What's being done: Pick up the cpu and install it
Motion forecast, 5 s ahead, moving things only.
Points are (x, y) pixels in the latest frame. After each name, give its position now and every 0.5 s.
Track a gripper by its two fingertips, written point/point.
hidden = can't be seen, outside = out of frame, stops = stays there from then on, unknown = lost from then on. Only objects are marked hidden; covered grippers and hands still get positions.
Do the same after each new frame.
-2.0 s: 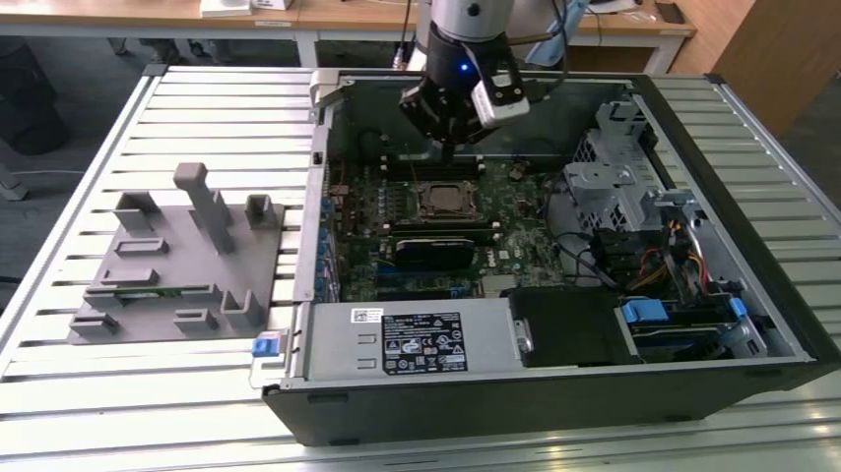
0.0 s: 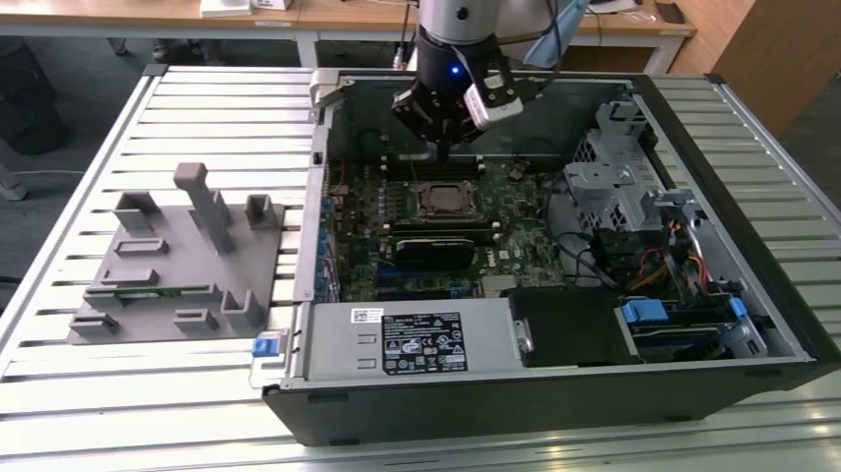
gripper: (441, 165)/(441, 165) (437, 165)/(437, 165) (434, 165)/(434, 165) (432, 165)/(432, 165) (430, 165)/(430, 165) (428, 166)/(428, 165) (426, 166)/(426, 166) (423, 166)/(423, 166) (420, 166)/(420, 166) (413, 166)/(412, 166) (405, 166)/(404, 166)

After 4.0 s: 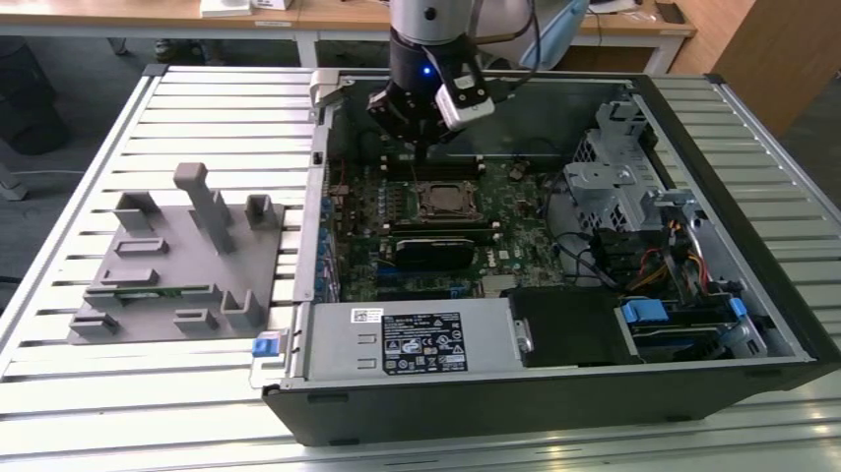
gripper: (420, 166)/(420, 166) (413, 166)/(412, 166) (405, 166)/(404, 166) (404, 164)/(403, 164) (400, 165)/(399, 165) (400, 163)/(399, 163) (399, 162)/(399, 162) (398, 159)/(397, 159) (397, 158)/(397, 158) (401, 158)/(401, 158) (412, 158)/(411, 158)

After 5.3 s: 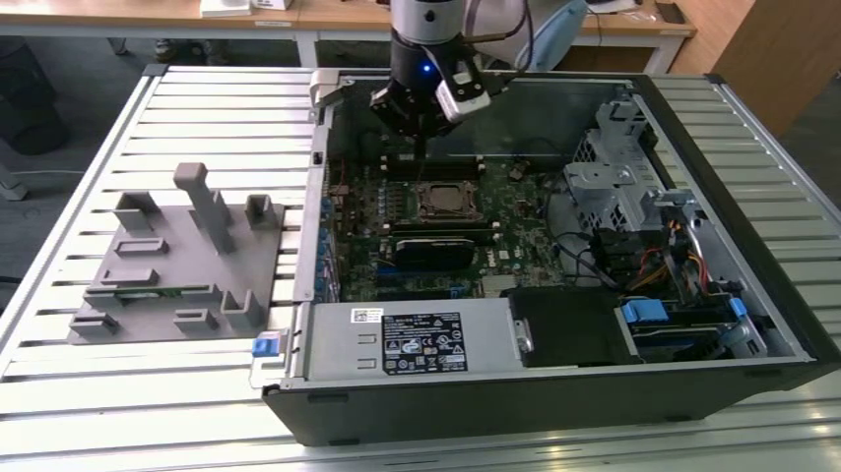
thin metal CPU socket lever: (422, 169) (433, 172) (440, 173) stops
gripper: (419, 158)/(419, 158) (428, 159)/(428, 159) (428, 155)/(428, 155) (430, 157)/(429, 157) (437, 159)/(437, 159) (438, 161)/(438, 161) (441, 163)/(441, 163) (444, 163)/(443, 163) stops

